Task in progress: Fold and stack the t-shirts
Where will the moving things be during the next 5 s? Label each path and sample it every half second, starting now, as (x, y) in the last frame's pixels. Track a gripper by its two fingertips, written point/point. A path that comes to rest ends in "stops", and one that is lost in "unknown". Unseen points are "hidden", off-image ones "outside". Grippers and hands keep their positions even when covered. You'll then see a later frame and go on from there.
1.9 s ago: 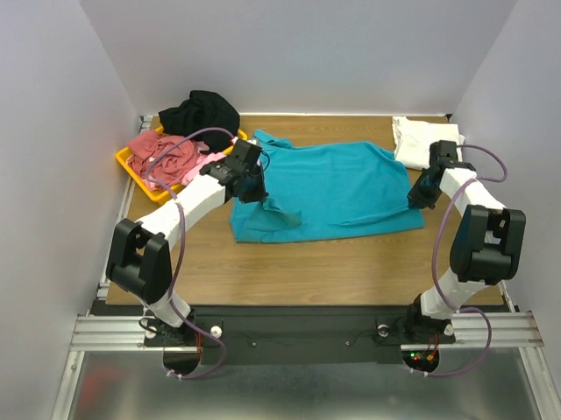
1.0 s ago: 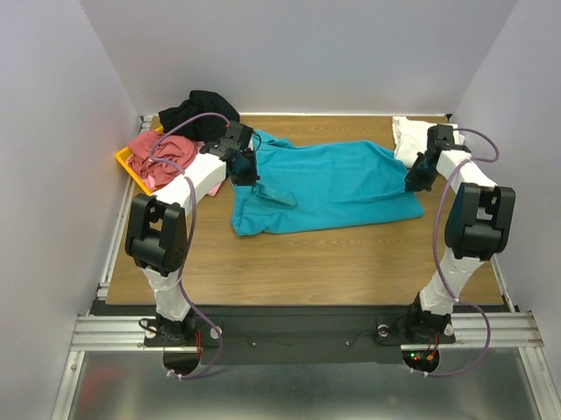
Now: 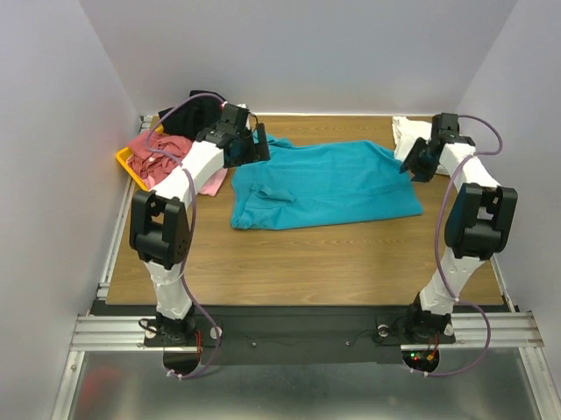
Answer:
robot's left gripper: (241, 164)/(267, 158) (241, 219)/(266, 214) (238, 238)/(263, 231) (235, 237)/(257, 230) (236, 232)/(248, 229) (235, 234)/(242, 232) (233, 233)/(241, 231) (232, 224)/(241, 221) (230, 221)/(248, 217) (235, 225)/(249, 222) (237, 227)/(249, 225)
robot's right gripper: (401, 173)/(411, 179) (337, 168)/(348, 170) (296, 182)/(305, 182) (282, 190)/(291, 189) (287, 192)/(287, 192) (288, 192)/(288, 192) (296, 188)/(296, 188) (296, 184)/(306, 185) (298, 177)/(314, 178) (363, 190)/(380, 196) (371, 202)/(387, 208)

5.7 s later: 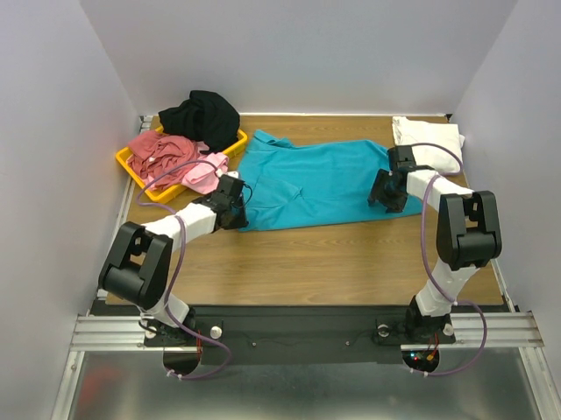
teal t-shirt: (323, 185) (324, 185) (324, 186) (325, 186) (325, 188) (318, 205) (309, 225) (309, 225) (312, 229) (316, 234) (316, 235)
robot's left gripper: (239, 223)/(243, 223) (241, 224)/(241, 224) (229, 222)/(244, 221) (247, 182)/(269, 180) (271, 210)/(292, 210) (260, 225)/(281, 226) (247, 246)/(271, 245) (266, 216)/(290, 215) (269, 218)/(293, 219) (268, 227)/(294, 227) (244, 167)/(267, 161)
robot's right gripper: (373, 204)/(390, 210) (374, 204)/(390, 210) (376, 203)/(392, 209) (380, 192)/(399, 199) (376, 201)/(395, 206) (374, 233)/(393, 241) (377, 228)/(398, 237) (369, 210)/(388, 217) (374, 221)/(394, 228) (383, 227)/(403, 234) (380, 173)/(400, 182)

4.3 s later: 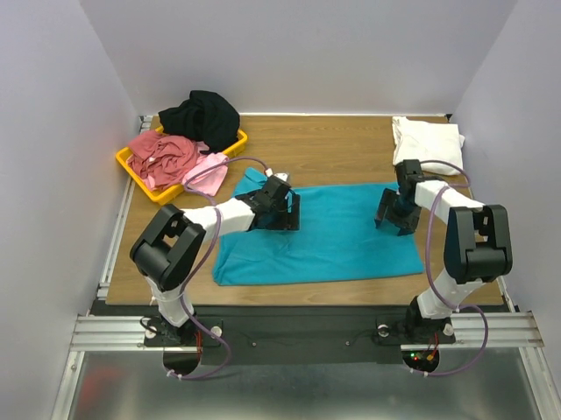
robot's left gripper: (274, 225)/(297, 226) (256, 174)/(282, 168) (242, 183)/(263, 179) (242, 177)/(259, 174) (245, 177)/(257, 175) (249, 176)/(250, 176) (250, 177)/(250, 177) (251, 175)/(251, 175) (250, 172)/(251, 172) (247, 187)/(248, 187) (244, 206)/(245, 206)
robot's right gripper: (381, 227)/(401, 234) (381, 187)/(402, 195) (377, 177)/(397, 186) (378, 179)/(397, 188) (379, 179)/(398, 188) (380, 179)/(399, 188) (390, 181)/(408, 191) (392, 182)/(403, 188) (399, 186)/(399, 186) (403, 189)/(403, 189) (408, 200)/(408, 200)

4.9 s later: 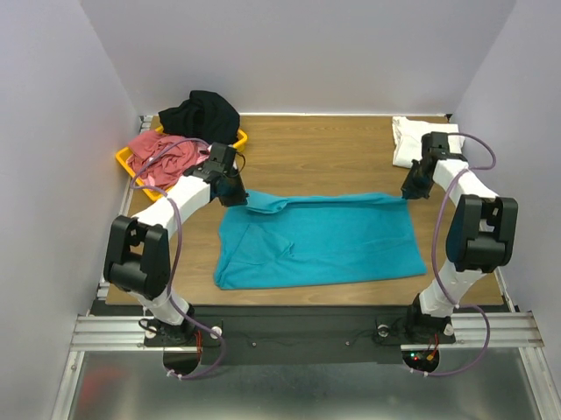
teal t-shirt: (317, 241) (320, 246) (321, 249) stops
robot's left gripper: (245, 202)/(245, 202) (243, 221)/(243, 221) (250, 253)/(251, 253) (243, 267)/(254, 261) (239, 247)/(260, 237) (226, 224)/(245, 216) (228, 227)/(244, 220) (234, 227)/(236, 226) (235, 227)/(236, 226) (234, 220)/(236, 220) (233, 192)/(249, 187)
robot's right gripper: (407, 198)/(407, 198) (411, 204)/(411, 204) (413, 215)/(413, 215) (416, 221)/(416, 221) (416, 202)/(435, 212) (406, 209)/(420, 216) (405, 211)/(417, 217) (413, 216)/(413, 216) (418, 216)/(424, 220) (418, 214)/(438, 226) (398, 196)/(419, 205)

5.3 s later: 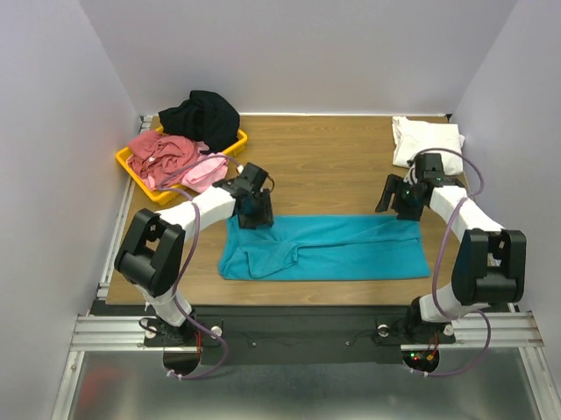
teal t-shirt: (324, 248) (328, 243) (328, 226) (314, 221) (314, 220) (312, 221) (309, 223) (305, 224) stops
robot's left gripper: (255, 227)/(270, 224) (265, 228)/(280, 225) (263, 196)/(277, 193) (258, 186)/(273, 184) (268, 184)/(282, 182) (266, 192)/(280, 190) (255, 194)/(270, 192) stops
robot's right gripper: (376, 209)/(396, 216) (369, 224)/(388, 231) (380, 214)/(401, 222) (394, 219)/(415, 228) (397, 223)/(408, 227) (401, 229)/(401, 229) (400, 230)/(400, 230) (394, 244)/(399, 246) (395, 236)/(401, 239) (395, 231)/(397, 232) (393, 237)/(394, 237)

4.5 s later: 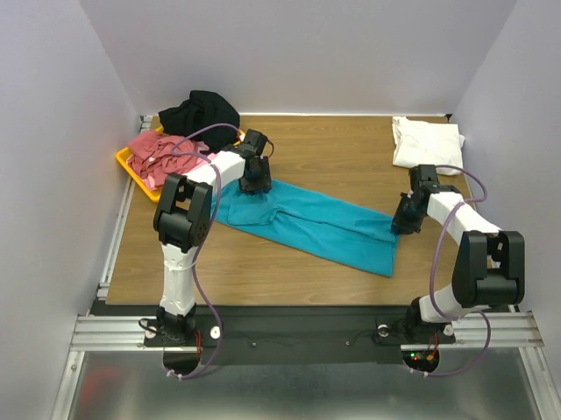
robot's right gripper: (395, 231)/(397, 232) (393, 237)/(394, 237) (392, 241)/(392, 241) (394, 246)/(394, 246) (391, 229)/(399, 232) (389, 239)/(395, 241) (391, 241)/(391, 241) (390, 244)/(390, 244) (390, 251)/(390, 251) (385, 248)/(390, 251) (384, 214)/(390, 217)

